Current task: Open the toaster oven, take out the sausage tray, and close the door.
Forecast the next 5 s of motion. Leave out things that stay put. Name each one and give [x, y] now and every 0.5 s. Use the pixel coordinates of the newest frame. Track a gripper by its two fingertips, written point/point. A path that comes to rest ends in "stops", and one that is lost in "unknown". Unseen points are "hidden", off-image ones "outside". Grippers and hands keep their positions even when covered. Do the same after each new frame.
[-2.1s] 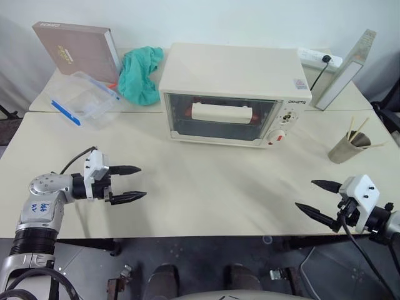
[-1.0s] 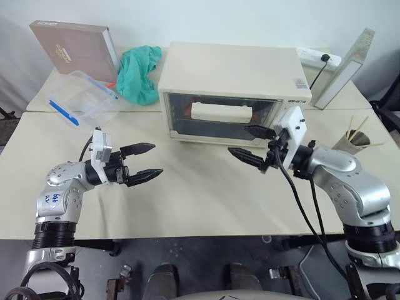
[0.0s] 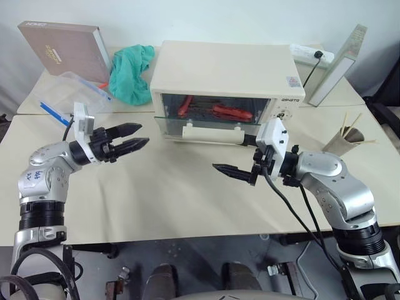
white toaster oven: [226, 91] [226, 91] [228, 92] [232, 94] [233, 96] [234, 96] [234, 96] [225, 94] [220, 93] stops
glass oven door with white handle: [211, 130] [210, 144] [210, 151] [212, 157] [211, 158] [211, 170] [211, 172] [206, 172] [203, 171] stops
metal baking tray: [214, 107] [214, 107] [216, 108] [220, 110] [221, 111] [222, 111] [222, 111] [213, 111] [210, 110] stops
red sausage: [186, 104] [186, 104] [187, 105] [190, 106] [191, 107] [193, 107] [193, 107] [184, 108] [180, 108] stops
red sausage: [233, 112] [233, 113] [235, 114] [238, 116] [239, 117] [240, 117] [239, 117] [231, 116] [228, 116] stops
left gripper: [143, 126]/[150, 139] [153, 122]/[154, 124] [170, 137]/[171, 138] [179, 141]/[179, 143] [184, 138]/[184, 140] [183, 158]/[182, 160] [184, 162]/[184, 164] [174, 150]/[174, 152] [167, 148]/[168, 150] [164, 146]/[164, 148] [163, 145]/[164, 148]
right gripper: [230, 136]/[212, 164] [227, 153]/[208, 182] [228, 166]/[211, 192] [229, 182]/[218, 206] [228, 194]/[223, 219] [257, 190]/[258, 223] [230, 137]/[217, 166] [215, 118]/[210, 134] [211, 110]/[210, 127] [205, 112]/[206, 125] [209, 119]/[209, 122]

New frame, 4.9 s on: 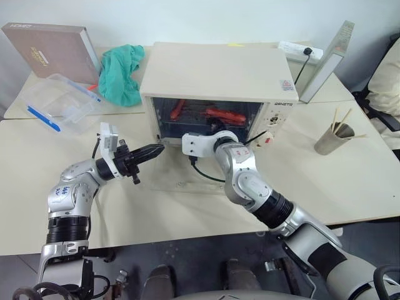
white toaster oven: [217, 93] [219, 93] [221, 93] [224, 94] [226, 94] stops
metal baking tray: [208, 110] [209, 111] [208, 119] [208, 128] [210, 136] [212, 147] [211, 158] [207, 161] [208, 161] [209, 159] [209, 168]
red sausage: [178, 108] [179, 109] [180, 116] [181, 126] [181, 134] [182, 148] [178, 161] [172, 165] [173, 166] [174, 166] [173, 174]
red sausage: [226, 116] [227, 116] [228, 128] [232, 138] [234, 145] [237, 155] [239, 164] [236, 166] [236, 166] [236, 166] [235, 174]
left gripper: [164, 146]/[164, 148] [162, 145]/[162, 148] [150, 140]/[151, 142] [144, 136]/[144, 138] [140, 137]/[143, 144] [136, 139]/[140, 147] [141, 148]/[143, 152] [156, 160]/[157, 172] [166, 158]/[166, 172] [169, 162]/[168, 165] [169, 171]/[168, 174]
right gripper: [208, 119]/[208, 122] [213, 119]/[213, 122] [213, 131]/[213, 134] [216, 142]/[216, 145] [217, 150]/[217, 153] [220, 161]/[221, 164] [222, 172]/[222, 175] [219, 174]/[220, 178] [219, 174]/[220, 178] [219, 174]/[221, 178] [219, 171]/[221, 194]

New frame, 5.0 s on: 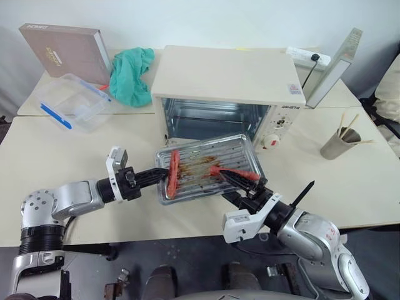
white toaster oven: [227, 96] [228, 97] [230, 98] [230, 98] [231, 98] [232, 99] [230, 98] [234, 98] [242, 98] [239, 98] [244, 99]
glass oven door with white handle: [208, 172] [209, 173] [209, 174] [209, 174] [210, 168] [211, 161] [217, 124] [221, 124] [228, 123] [225, 123] [231, 124]
metal baking tray: [209, 168] [201, 175] [171, 176] [129, 180] [108, 176] [90, 173] [99, 171] [132, 199] [188, 195] [213, 202] [216, 194]
red sausage: [173, 174] [168, 179] [140, 182] [108, 187] [97, 185] [87, 183] [96, 181] [121, 207] [173, 191] [201, 193] [204, 187]
red sausage: [235, 174] [224, 187] [196, 185] [162, 182] [144, 172] [128, 163] [136, 161] [163, 196] [208, 181] [234, 183] [238, 176]
left gripper: [169, 171]/[168, 174] [164, 175]/[163, 178] [134, 179]/[132, 182] [94, 189]/[93, 192] [77, 192]/[77, 195] [65, 194]/[66, 197] [75, 193]/[76, 195] [99, 212]/[99, 215] [152, 195]/[151, 197] [179, 189]/[178, 191] [183, 183]/[182, 186]
right gripper: [219, 171]/[221, 194] [214, 181]/[214, 209] [245, 195]/[246, 230] [274, 181]/[271, 211] [264, 175]/[264, 193] [250, 170]/[252, 175] [251, 128]/[252, 131] [250, 159]/[250, 161] [257, 182]/[257, 184] [263, 186]/[263, 188] [266, 183]/[266, 185]

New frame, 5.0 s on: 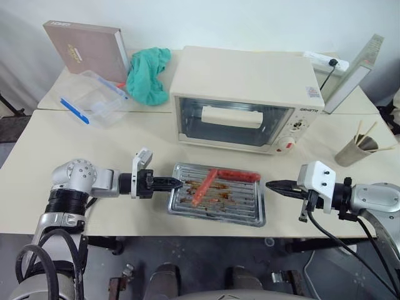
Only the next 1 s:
left gripper: [183, 183]/[182, 186] [186, 173]/[179, 186] [150, 163]/[155, 167]
right gripper: [266, 183]/[266, 185] [267, 183]/[267, 186] [294, 179]/[288, 204]

